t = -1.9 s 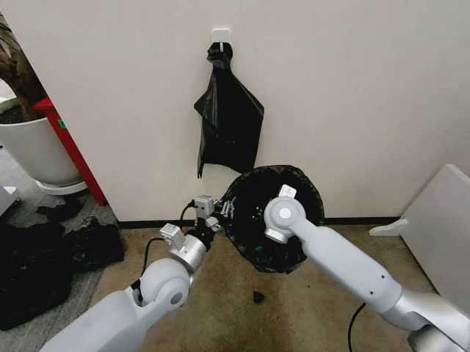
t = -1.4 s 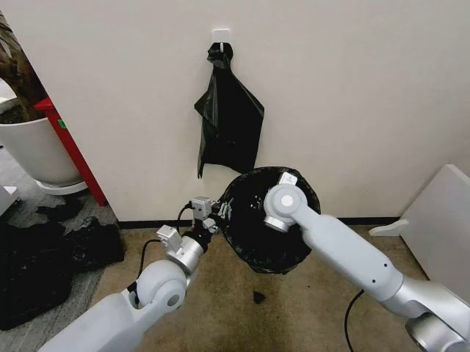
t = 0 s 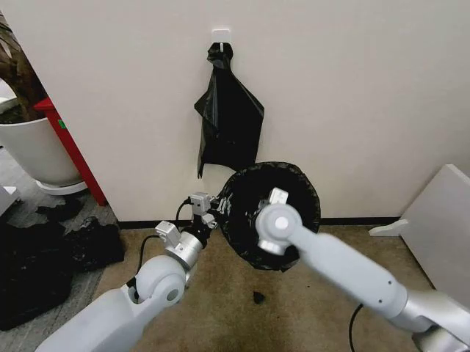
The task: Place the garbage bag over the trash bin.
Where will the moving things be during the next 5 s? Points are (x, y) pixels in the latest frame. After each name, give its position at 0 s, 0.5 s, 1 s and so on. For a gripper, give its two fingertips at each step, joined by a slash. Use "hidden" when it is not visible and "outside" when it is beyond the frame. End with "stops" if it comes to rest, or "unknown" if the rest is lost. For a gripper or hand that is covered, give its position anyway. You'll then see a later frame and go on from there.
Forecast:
pale green plastic trash bin: (269, 216) (269, 214) (271, 216) (272, 221) (263, 216) (254, 211) (250, 224) (249, 238) (249, 248) (251, 244) (255, 233)
black garbage bag: (269, 216) (269, 214) (271, 216) (272, 221) (263, 216) (254, 211) (250, 223) (249, 237) (249, 246) (251, 241) (253, 227)
robot's left gripper: (231, 186)/(232, 186) (232, 183)/(234, 184) (233, 186)/(234, 186) (232, 190)/(234, 190) (233, 186)/(234, 186) (218, 188)/(219, 188) (212, 207)/(213, 207) (212, 214)/(213, 214) (215, 231)/(216, 231) (215, 224)/(216, 223) (216, 219)/(217, 218)
robot's right gripper: (248, 221)/(248, 221) (255, 225)/(254, 225) (249, 215)/(249, 215) (250, 213)/(250, 213) (245, 219)/(245, 219) (242, 205)/(242, 205) (277, 178)/(277, 178) (311, 170)/(309, 170) (355, 211)/(338, 210) (345, 237)/(326, 231) (310, 257)/(297, 244)

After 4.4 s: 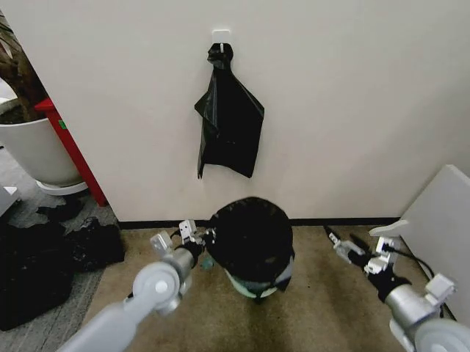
pale green plastic trash bin: (250, 247) (254, 234) (257, 231) (258, 229) (256, 234) (252, 262) (255, 267) (255, 269) stops
black garbage bag: (250, 244) (253, 228) (255, 225) (257, 223) (256, 229) (252, 260) (255, 266) (255, 268) stops
robot's left gripper: (216, 228)/(217, 228) (216, 219)/(217, 218) (218, 217)/(219, 216) (220, 214)/(221, 213) (217, 213)/(218, 212) (219, 238)/(221, 238) (224, 243)/(225, 243) (223, 245)/(224, 245) (216, 247)/(229, 243) (211, 247)/(232, 242) (185, 217)/(213, 219)
robot's right gripper: (351, 227)/(329, 222) (315, 258)/(303, 245) (303, 262)/(286, 249) (313, 277)/(294, 265) (322, 272)/(303, 260) (362, 247)/(342, 234) (350, 241)/(330, 228) (349, 242)/(329, 229) (349, 242)/(330, 229) (348, 242)/(329, 228) (356, 224)/(328, 219)

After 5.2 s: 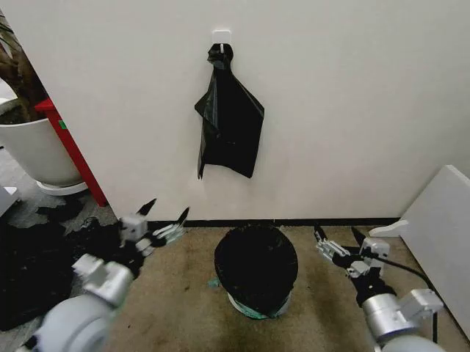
robot's left gripper: (155, 200)/(186, 207) (102, 239)/(139, 246) (101, 246)/(141, 250) (105, 241)/(144, 246) (106, 241)/(145, 246) (108, 241)/(147, 246) (111, 240)/(149, 245) (124, 237)/(160, 244) (165, 227)/(196, 238) (197, 222)/(224, 235) (207, 215)/(231, 230)
robot's right gripper: (349, 225)/(318, 222) (360, 236)/(325, 234) (362, 246)/(326, 246) (364, 247)/(329, 247) (365, 246)/(330, 245) (367, 245)/(332, 244) (367, 246)/(333, 244) (365, 246)/(330, 244) (374, 249)/(338, 243) (358, 253)/(323, 246) (357, 255)/(324, 248)

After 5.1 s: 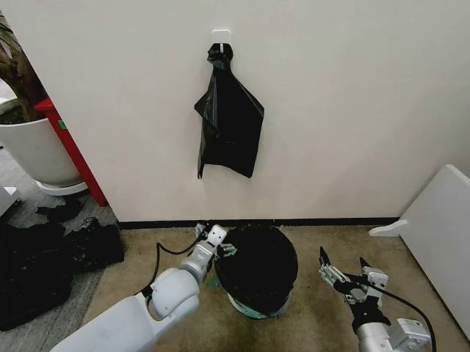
black garbage bag: (257, 271) (257, 271) (257, 271) (258, 267) (260, 259) (265, 236) (270, 213) (121, 164) (18, 171) (15, 235) (14, 257)
robot's left gripper: (210, 220)/(234, 235) (219, 231)/(236, 243) (224, 236)/(228, 238) (228, 236)/(228, 236) (250, 227)/(251, 227) (265, 214)/(265, 214) (227, 132)/(227, 132) (51, 87)/(51, 87) outside outside (51, 122)/(93, 123)
robot's right gripper: (357, 255)/(324, 248) (357, 256)/(325, 248) (357, 256)/(325, 248) (359, 256)/(326, 247) (358, 256)/(325, 247) (361, 254)/(329, 245) (372, 247)/(339, 238) (364, 238)/(331, 231) (355, 237)/(323, 232) (348, 242)/(318, 236) (355, 236)/(323, 230)

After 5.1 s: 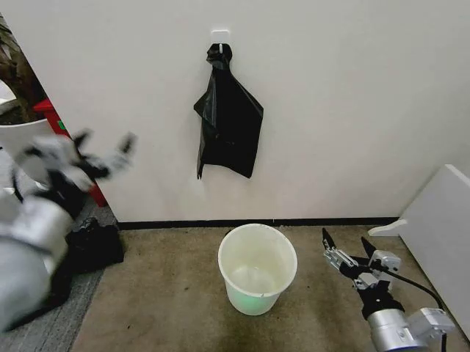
robot's left gripper: (88, 133)/(130, 137) (106, 213)/(146, 219) (83, 240)/(126, 241) (82, 244)/(125, 244) stops
robot's right gripper: (358, 235)/(326, 230) (359, 226)/(327, 222) (375, 228)/(339, 227) (376, 233)/(339, 231) stops

